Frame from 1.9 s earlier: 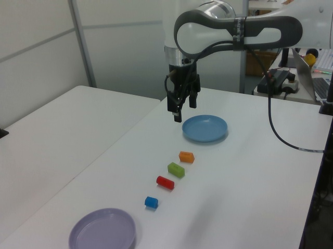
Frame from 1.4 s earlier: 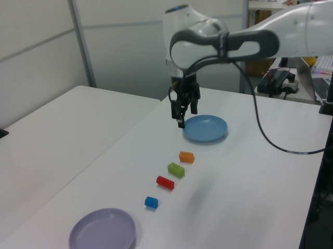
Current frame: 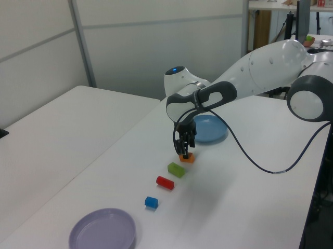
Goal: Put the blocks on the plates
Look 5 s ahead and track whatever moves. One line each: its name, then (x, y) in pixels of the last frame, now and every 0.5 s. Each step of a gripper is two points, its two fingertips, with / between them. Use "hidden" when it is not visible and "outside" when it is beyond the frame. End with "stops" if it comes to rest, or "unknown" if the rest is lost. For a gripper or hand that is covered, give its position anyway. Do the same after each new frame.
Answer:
orange block: (187, 157) (188, 157) (189, 140) (199, 123) (203, 124) (199, 129) stops
green block: (176, 170) (176, 170) (176, 170) (176, 170) (176, 170) (176, 170) (176, 170) (176, 170) (177, 167) (183, 148) (197, 131)
gripper: (193, 147)/(187, 158) (191, 152)/(188, 158) (187, 139)/(184, 143) (206, 116)/(202, 120) (206, 116)/(201, 122) (201, 118)/(191, 130) (183, 145)/(174, 157) (184, 158)/(175, 171) (182, 166)/(178, 172) (182, 145)/(178, 150) (206, 126)/(202, 130)

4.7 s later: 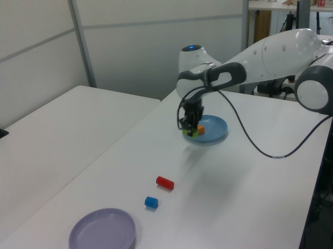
green block: (190, 132) (201, 130) (203, 134) (203, 134) (203, 134) (203, 134) (203, 134) hidden hidden hidden hidden
red cylinder block: (165, 183) (165, 183) (165, 183) (165, 183) (165, 183) (165, 184) (156, 187) (125, 198) (114, 223) (114, 230) (114, 230)
gripper: (196, 130)/(192, 134) (206, 128)/(202, 132) (198, 125)/(187, 134) (174, 155)/(163, 168) (172, 173)/(163, 184) (170, 181)/(165, 188) (164, 181)/(161, 187) (132, 190)/(127, 196) (117, 224)/(112, 232) (124, 213)/(113, 232) (150, 194)/(137, 214)

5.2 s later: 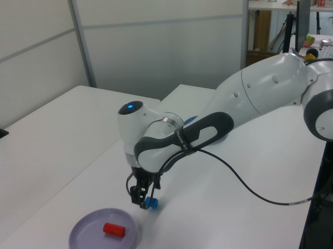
blue block: (151, 202) (151, 202) (151, 201) (134, 204) (111, 219) (105, 241) (102, 245) stops
gripper: (158, 189)/(144, 207) (161, 190)/(147, 207) (156, 199)/(149, 208) (141, 185)/(135, 192) (109, 223)/(104, 232) (106, 229)/(98, 243) (117, 198)/(104, 219) (169, 140)/(154, 157) (185, 116)/(171, 131) (186, 117)/(172, 131) (191, 108)/(177, 121)

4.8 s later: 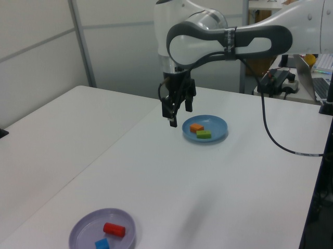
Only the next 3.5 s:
gripper: (189, 111)/(175, 125) (191, 108)/(177, 121) (192, 106)/(179, 120) (195, 104)/(181, 117) stops

